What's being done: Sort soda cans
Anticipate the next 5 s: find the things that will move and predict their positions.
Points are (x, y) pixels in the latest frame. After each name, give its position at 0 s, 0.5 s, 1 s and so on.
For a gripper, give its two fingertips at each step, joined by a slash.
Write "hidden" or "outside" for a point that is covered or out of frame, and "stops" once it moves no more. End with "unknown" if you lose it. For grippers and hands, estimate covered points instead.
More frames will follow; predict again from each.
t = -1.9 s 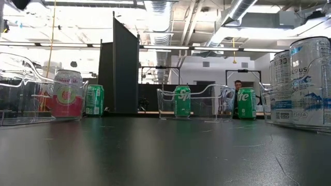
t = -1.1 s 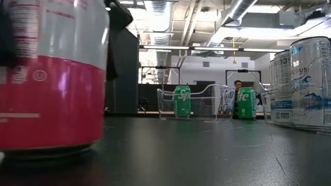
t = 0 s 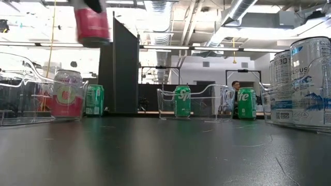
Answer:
pink and white Spindrift can: (90, 17) (74, 41) (57, 66) (54, 82) (56, 89) (56, 91) stops
left gripper: (83, 14)/(99, 12) (67, 41)/(85, 41) (51, 68)/(71, 70) (51, 81)/(69, 84) (57, 81)/(77, 84) (58, 81)/(79, 83) (59, 81)/(79, 83) (60, 79)/(82, 81) (66, 74)/(85, 76) (72, 67)/(87, 70) (84, 44)/(99, 44)

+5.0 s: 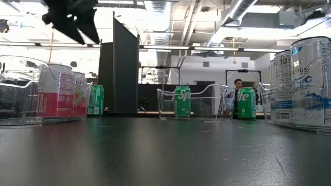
green Sprite can: (95, 101) (95, 101) (95, 101) (95, 101) (95, 101) (95, 101) (95, 101) (94, 101) (94, 101) (94, 100) (101, 93)
left gripper: (84, 44)/(99, 44) (101, 33)/(115, 32) (105, 49)/(119, 49) (98, 73)/(110, 74) (91, 79)/(102, 83) (93, 83)/(104, 86) (92, 89)/(103, 92) (92, 94)/(101, 96) (92, 95)/(101, 97) (92, 94)/(100, 97) (99, 86)/(107, 89)
right gripper: outside outside outside (210, 4)/(212, 7) (213, 6)/(215, 9) (214, 6)/(216, 10) (214, 7)/(216, 10) (214, 7)/(216, 11) stops

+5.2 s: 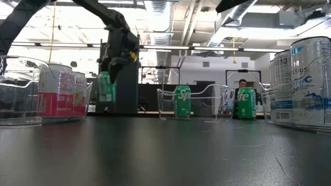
green Sprite can: (107, 88) (142, 61) (164, 73) (166, 82) (168, 92) (168, 96) (170, 95) (170, 95) (170, 96) (170, 101) (170, 101)
green Sprite can: (182, 102) (182, 102) (182, 102) (182, 102) (183, 102) (184, 102) (187, 101) (188, 102) stops
left gripper: (104, 81)/(112, 84) (137, 54)/(144, 56) (158, 65)/(165, 67) (160, 75)/(168, 77) (163, 85)/(171, 87) (165, 88)/(172, 91) (167, 87)/(176, 89) (167, 87)/(175, 90) (166, 88)/(175, 90) (166, 90)/(177, 93) (172, 82)/(181, 83)
right gripper: (215, 9)/(218, 13) (219, 9)/(222, 13) (224, 3)/(227, 7) stops

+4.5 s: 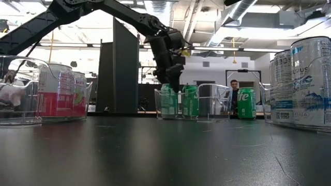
green Sprite can: (247, 103) (247, 103) (247, 103) (247, 103) (247, 103) (247, 103) (247, 103) (247, 103) (247, 103) (242, 103) (238, 93)
left gripper: (166, 90)/(177, 93) (172, 82)/(181, 83) (175, 61)/(182, 59) (172, 37)/(178, 30) (166, 32)/(169, 24) (149, 33)/(152, 28) (117, 23)/(128, 37) (93, 20)/(115, 34) (89, 20)/(113, 34) (91, 23)/(113, 37) (94, 26)/(114, 39)
right gripper: (224, 2)/(226, 6) (223, 2)/(225, 6) (214, 4)/(217, 8) (208, 20)/(215, 25) (224, 55)/(237, 56) (230, 78)/(248, 77) (232, 89)/(253, 87) (234, 88)/(257, 86) (235, 100)/(257, 97) (233, 102)/(253, 99) (229, 93)/(249, 91)

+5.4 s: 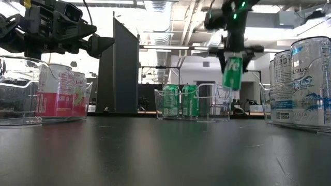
green Sprite can: (233, 73) (217, 77) (204, 83) (203, 97) (202, 98) stops
left gripper: (97, 28)/(116, 40) (103, 30)/(119, 40) (108, 32)/(121, 41) (108, 34)/(121, 43) (108, 34)/(121, 43) (108, 33)/(121, 43) (114, 33)/(124, 42) (125, 34)/(130, 37) (109, 36)/(119, 34) (87, 63)/(98, 63) (80, 72)/(95, 72)
right gripper: (223, 73)/(244, 73) (208, 77)/(227, 76) (196, 84)/(213, 83) (193, 98)/(211, 97) (193, 97)/(212, 96) (191, 93)/(210, 92) (186, 83)/(202, 81) (179, 71)/(191, 67) (170, 57)/(179, 53) (174, 35)/(181, 35) (187, 30)/(191, 31)

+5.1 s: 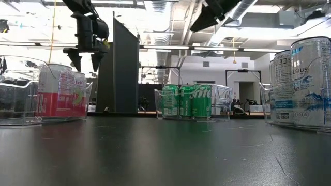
left gripper: (80, 72)/(95, 72) (77, 76)/(93, 81) (76, 79)/(91, 84) (76, 83)/(91, 88) (75, 82)/(90, 88) (73, 78)/(88, 84) (75, 84)/(91, 89) (75, 86)/(91, 91) (76, 86)/(90, 92) (76, 88)/(90, 93) (77, 89)/(89, 94)
right gripper: (190, 29)/(193, 32) (202, 34)/(205, 37) (208, 40)/(210, 43) (209, 42)/(211, 45) (208, 42)/(210, 45) (208, 43)/(210, 46) (208, 45)/(210, 47) stops

